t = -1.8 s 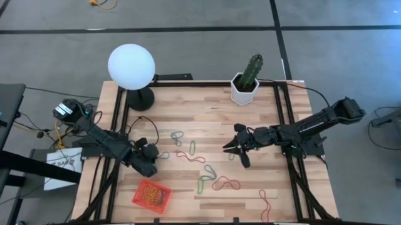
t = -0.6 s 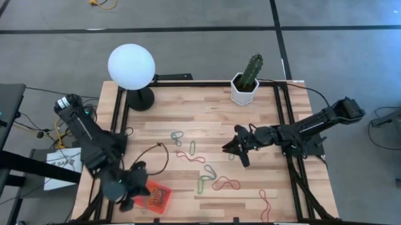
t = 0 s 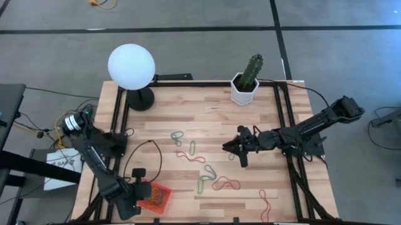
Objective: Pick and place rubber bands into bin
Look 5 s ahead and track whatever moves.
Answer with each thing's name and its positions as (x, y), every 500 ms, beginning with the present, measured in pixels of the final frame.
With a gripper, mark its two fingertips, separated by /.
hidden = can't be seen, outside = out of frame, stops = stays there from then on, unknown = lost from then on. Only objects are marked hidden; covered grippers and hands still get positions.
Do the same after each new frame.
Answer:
twisted blue-grey rubber band: (177, 138) (177, 138) (177, 138) (177, 138) (177, 138) (177, 138) (177, 138) (179, 138) (171, 161) (163, 184) (158, 197)
robot's left gripper: (148, 191)/(148, 191) (149, 189)/(149, 190) (158, 179)/(158, 183) (165, 159)/(166, 163) (179, 147)/(179, 150) (176, 137)/(176, 140) (176, 138)/(177, 141) (179, 139)/(179, 139) (180, 152)/(180, 152) (156, 188)/(156, 188) (156, 198)/(156, 199)
robot's right gripper: (222, 148)/(222, 146) (222, 146)/(222, 144) (219, 135)/(219, 133) (213, 144)/(214, 139) (209, 143)/(210, 137) (209, 142)/(210, 135) (209, 135)/(210, 128) (209, 138)/(210, 132) (209, 145)/(211, 139) (213, 156)/(213, 150) (214, 160)/(214, 154)

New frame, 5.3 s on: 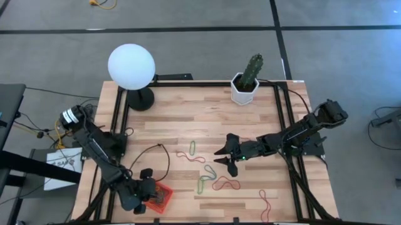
grey rubber band: hidden hidden (237, 154) (237, 154) (237, 154) (237, 154) (222, 161) (193, 182) (172, 190) (156, 195) (156, 194)
robot's left gripper: (158, 195)/(157, 197) (168, 181)/(168, 184) (167, 158)/(167, 160) (168, 153)/(169, 155) (170, 152)/(171, 155) (171, 153)/(171, 155) (170, 152)/(171, 155) (167, 145)/(168, 147) stops
robot's right gripper: (214, 160)/(214, 154) (213, 157)/(213, 151) (229, 155)/(230, 150) (235, 153)/(237, 148) (238, 148)/(241, 144) (237, 149)/(239, 146) (225, 152)/(225, 152) (192, 175)/(192, 175) (166, 190)/(166, 190) (154, 191)/(154, 191) (156, 187)/(156, 186)

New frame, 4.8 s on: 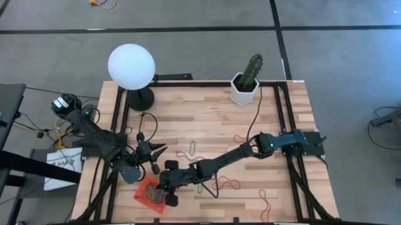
robot's left gripper: (166, 145)/(168, 147) (166, 145)/(167, 147) (167, 151)/(168, 153) (175, 152)/(176, 154) (184, 154)/(184, 156) (190, 156)/(190, 158) (189, 161)/(189, 163) stops
robot's right gripper: (156, 188)/(156, 188) (156, 189)/(156, 184) (170, 173)/(170, 167) (213, 151)/(213, 145) (223, 153)/(224, 148) (248, 132)/(249, 127) (244, 157)/(243, 153) (238, 164)/(237, 159) (234, 167)/(233, 163) (230, 161)/(230, 157) (229, 161)/(228, 157)

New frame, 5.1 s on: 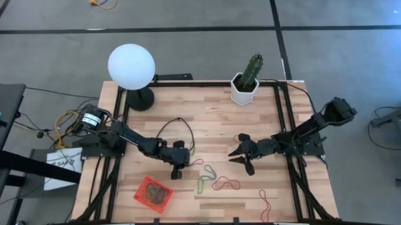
red rubber band: (190, 160) (189, 161) (176, 176) (159, 195) (157, 199) hidden hidden (156, 198) stops
robot's left gripper: (189, 164)/(189, 166) (189, 165)/(189, 165) (181, 173)/(181, 173) (159, 193)/(159, 193) (155, 197)/(155, 197) (159, 188)/(160, 191) (159, 188)/(159, 192) (159, 185)/(160, 188) (161, 180)/(162, 184) stops
robot's right gripper: (229, 160)/(228, 156) (228, 158)/(227, 154) (228, 160)/(228, 156) (226, 153)/(227, 150) (226, 150)/(226, 146) (225, 152)/(225, 148) (217, 160)/(217, 156) (218, 170)/(218, 164) (214, 177)/(215, 170) (212, 176)/(213, 171) (201, 178)/(201, 178)

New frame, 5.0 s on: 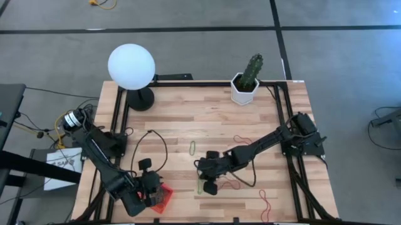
teal rubber band: (202, 175) (186, 175) (184, 174) (184, 173) (184, 173) (173, 184) (150, 196) (154, 194) stops
green rubber band: (200, 186) (191, 190) stops
robot's left gripper: (163, 178)/(163, 182) (175, 175)/(175, 179) (179, 166)/(180, 172) (183, 164)/(183, 169) (181, 171)/(181, 171) (172, 180)/(172, 180) (150, 201)/(150, 201) (151, 189)/(151, 189) (151, 183)/(151, 187) (162, 174)/(162, 177) (170, 157)/(171, 160)
robot's right gripper: (201, 178)/(201, 178) (183, 173)/(183, 173) (183, 173)/(183, 173) (183, 171)/(183, 171) (182, 171)/(182, 168) (182, 172)/(182, 165) (183, 169)/(183, 163) (183, 169)/(184, 163) (186, 170)/(187, 164) (192, 173)/(192, 168) (231, 154)/(234, 149)

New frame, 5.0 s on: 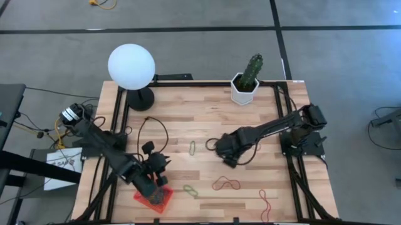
red rubber band: (247, 142) (247, 142) (247, 142) (248, 142) (240, 144) (212, 153) (182, 165) (178, 167) (177, 168) (175, 170) (174, 172)
robot's left gripper: (170, 157)/(171, 160) (171, 155)/(172, 157) (171, 155)/(172, 158) (171, 155)/(172, 157) (171, 152)/(172, 155) (175, 153)/(176, 156) (182, 159)/(183, 163) (179, 154)/(181, 160) (179, 153)/(181, 158) (180, 155)/(180, 155) (179, 159)/(179, 159)
robot's right gripper: (231, 154)/(234, 149) (243, 142)/(244, 138) (243, 140)/(244, 136) (240, 139)/(242, 136) (240, 137)/(240, 137) (205, 149)/(205, 149) (179, 157)/(179, 157) stops

